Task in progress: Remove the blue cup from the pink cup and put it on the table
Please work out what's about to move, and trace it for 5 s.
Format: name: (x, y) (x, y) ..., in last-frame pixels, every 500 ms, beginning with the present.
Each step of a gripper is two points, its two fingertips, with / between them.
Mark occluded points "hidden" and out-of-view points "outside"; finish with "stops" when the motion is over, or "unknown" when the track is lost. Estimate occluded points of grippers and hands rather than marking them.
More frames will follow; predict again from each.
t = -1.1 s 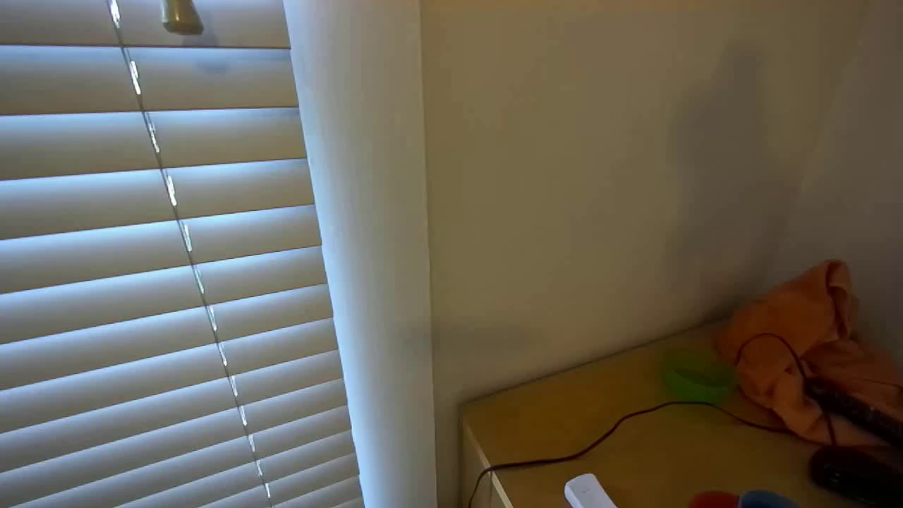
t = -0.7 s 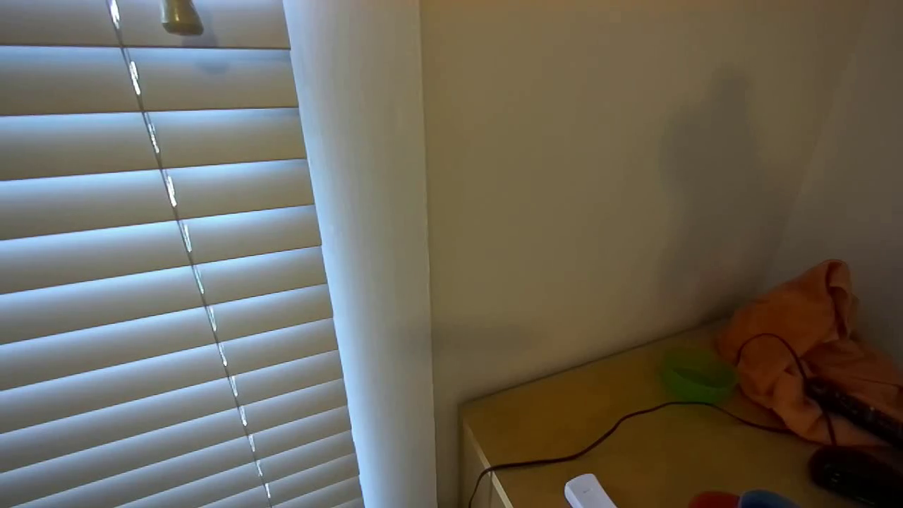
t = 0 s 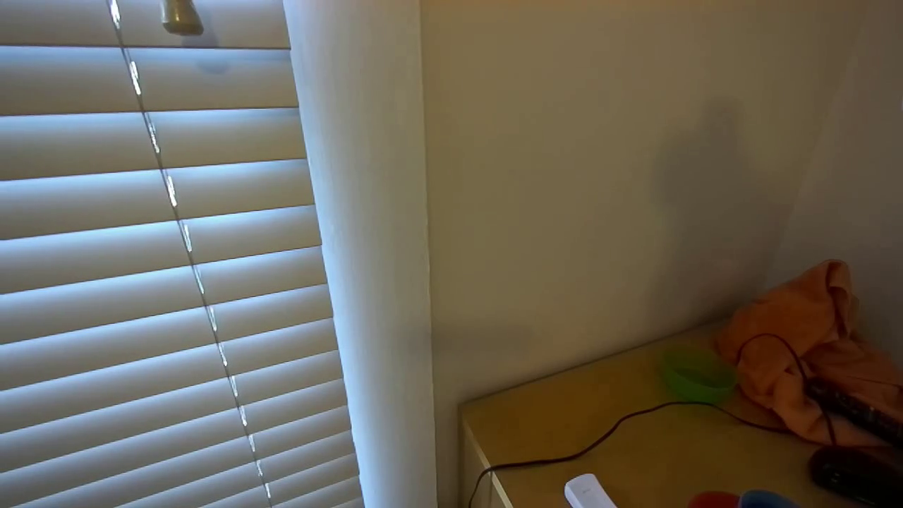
blue cup: (768, 505) (768, 505) (769, 506) (770, 506) (772, 507) (761, 506) (754, 505) (754, 505) (751, 504) (818, 506) (810, 499)
gripper: outside outside/(902, 476) outside outside outside outside outside outside outside outside outside

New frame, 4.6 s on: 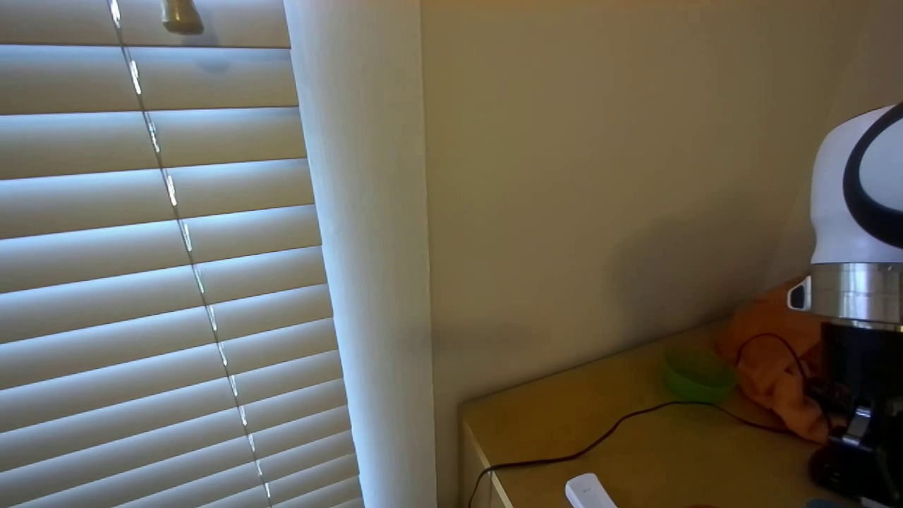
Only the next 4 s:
blue cup: (831, 507) (805, 497) (779, 488) (768, 473) (786, 450) (794, 432) (770, 431) (766, 433) (770, 440)
gripper: outside outside (802, 473)/(800, 474) (800, 430)/(798, 431) (863, 391)/(861, 391) (834, 425)/(831, 425) (803, 425)/(800, 425) (810, 427)/(804, 426) (827, 397)/(778, 389)

